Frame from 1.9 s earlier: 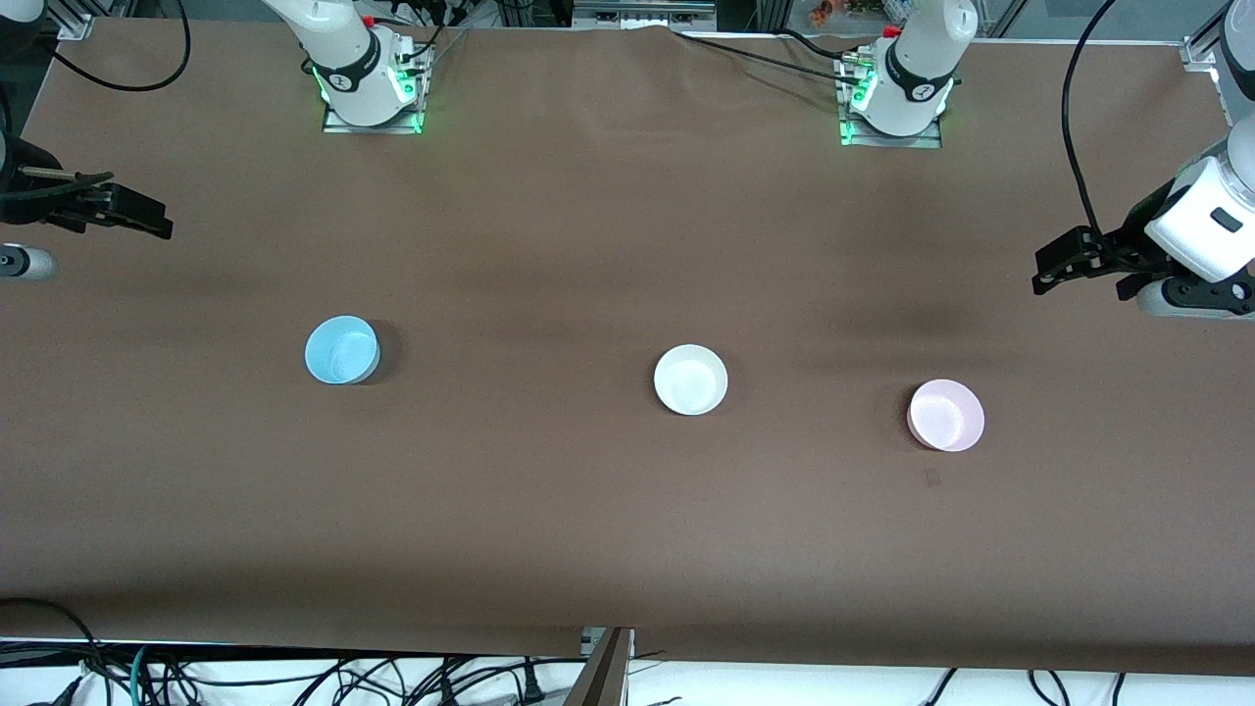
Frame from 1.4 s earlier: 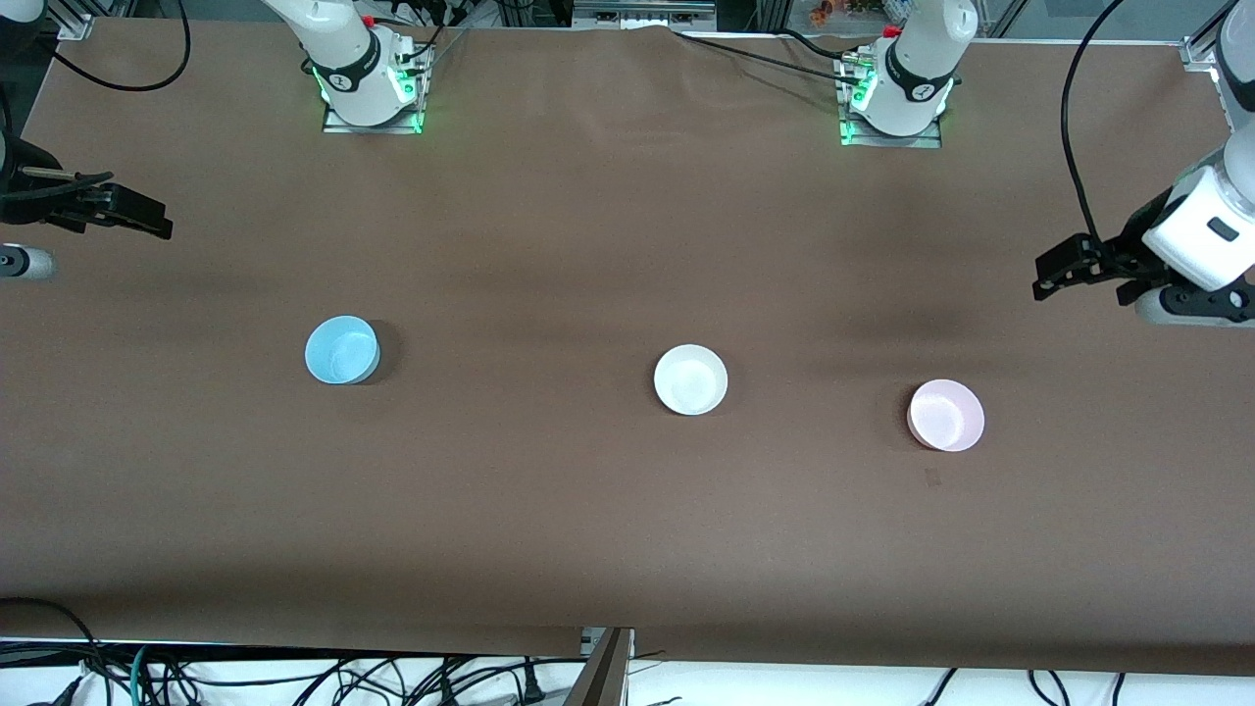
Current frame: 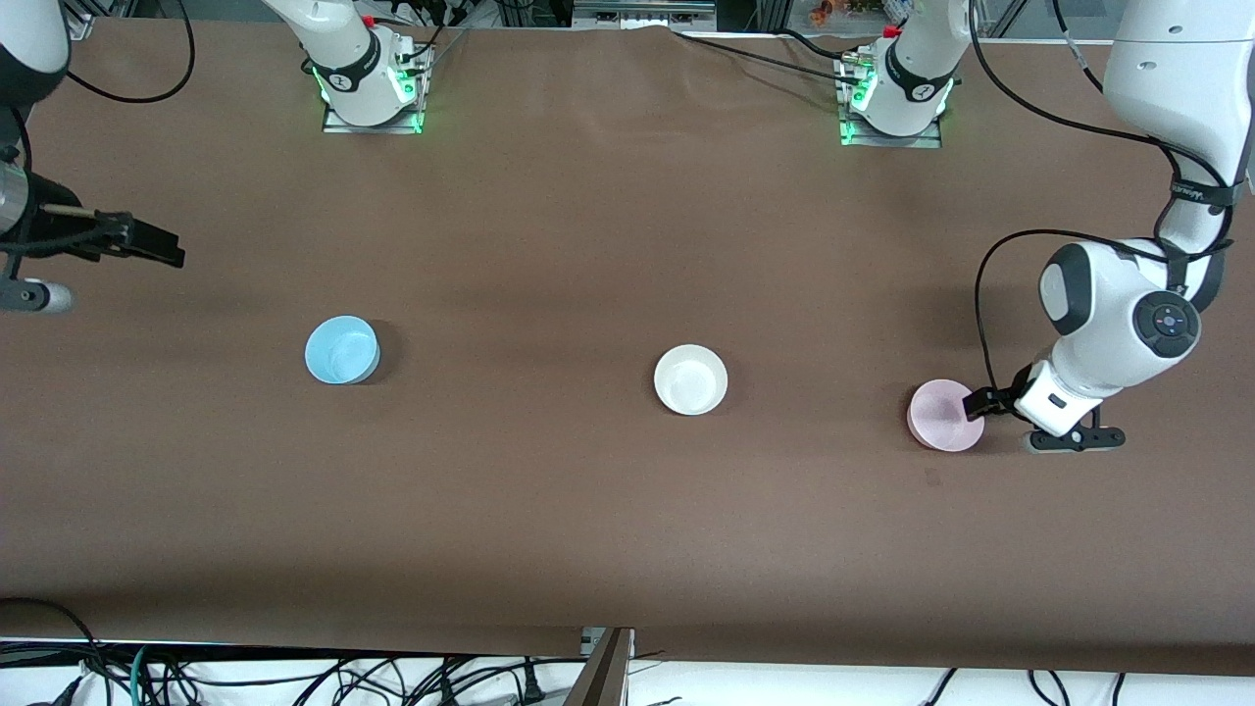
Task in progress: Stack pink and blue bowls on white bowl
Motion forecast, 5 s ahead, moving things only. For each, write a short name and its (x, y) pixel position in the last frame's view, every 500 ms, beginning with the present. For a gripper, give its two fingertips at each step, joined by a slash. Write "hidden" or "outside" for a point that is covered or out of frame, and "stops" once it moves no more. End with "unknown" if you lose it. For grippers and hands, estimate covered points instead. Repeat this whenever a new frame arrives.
pink bowl: (945, 416) (945, 416) (945, 416) (941, 408) (890, 409) (828, 404) (739, 375) (708, 363) (699, 363) (692, 365) (690, 375)
blue bowl: (341, 349) (341, 349) (341, 349) (341, 349) (341, 349) (341, 349) (342, 350) (350, 354) (372, 359) (401, 362) (454, 359)
robot's left gripper: (969, 416)/(1023, 414) (961, 408)/(1006, 406) (966, 409)/(987, 408) (974, 410)/(975, 410) (961, 415)/(963, 414) (858, 398)/(860, 398) (761, 360)/(762, 360) (737, 348)/(738, 347) (726, 344)/(727, 343) (718, 348)/(719, 347) (715, 359)/(716, 358)
robot's right gripper: (102, 256)/(178, 262) (162, 309)/(228, 314) (210, 368)/(266, 371) (250, 372)/(299, 377) (282, 364)/(326, 367) (288, 361)/(331, 360) (303, 361)/(324, 360) (318, 360)/(319, 360) (332, 364)/(333, 364) (375, 365)/(376, 365) (424, 358)/(425, 358)

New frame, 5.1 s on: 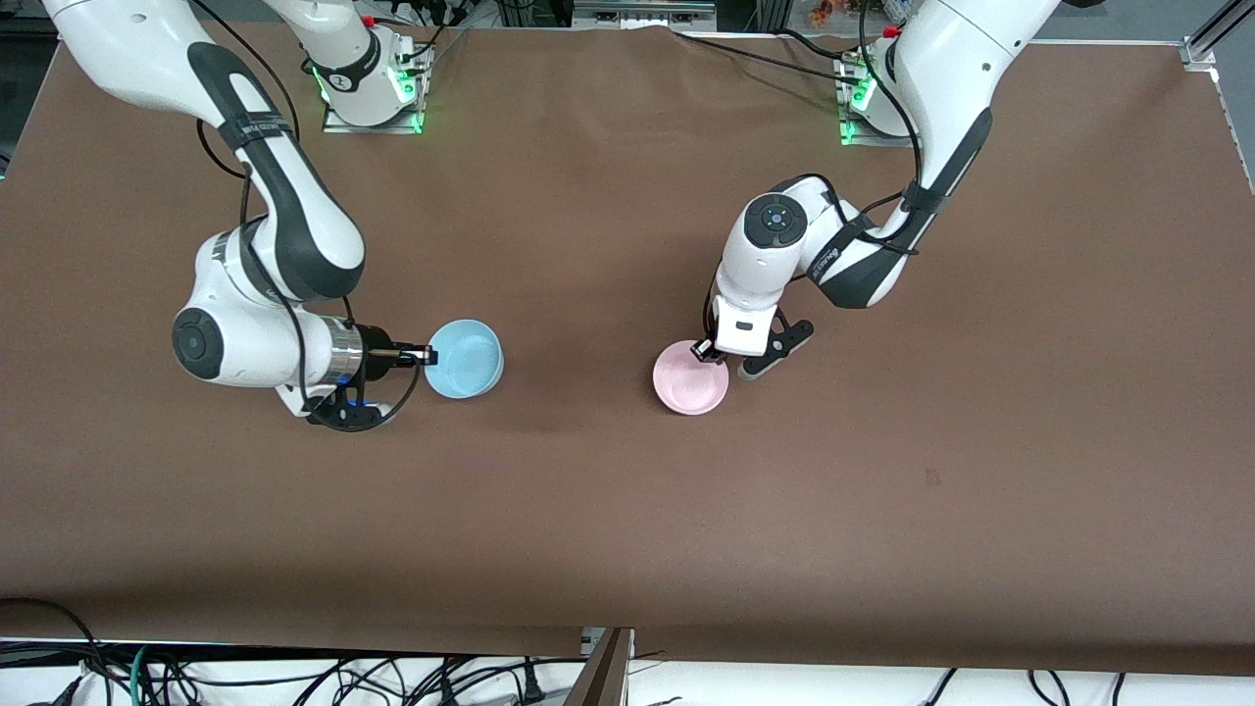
blue bowl: (463, 359) (491, 363) (526, 369) (612, 377) (658, 383) (685, 380) stops
robot's left gripper: (715, 359)/(716, 358) (710, 364)/(718, 358) (710, 379)/(729, 365) (738, 369)/(761, 350) (780, 325)/(814, 305) (887, 331)/(951, 311) (1020, 321)/(1102, 310) (1015, 316)/(1097, 308) (998, 300)/(1082, 295) (994, 294)/(1073, 287) (986, 270)/(1065, 265)
robot's right gripper: (431, 359)/(432, 359) (459, 361)/(460, 361) (492, 363)/(493, 363) (586, 366)/(586, 366) (637, 368)/(638, 368) (658, 362)/(659, 363) (662, 360)/(663, 360) (662, 358)/(663, 359) (649, 355)/(666, 366) (516, 350)/(574, 365) (268, 331)/(332, 330)

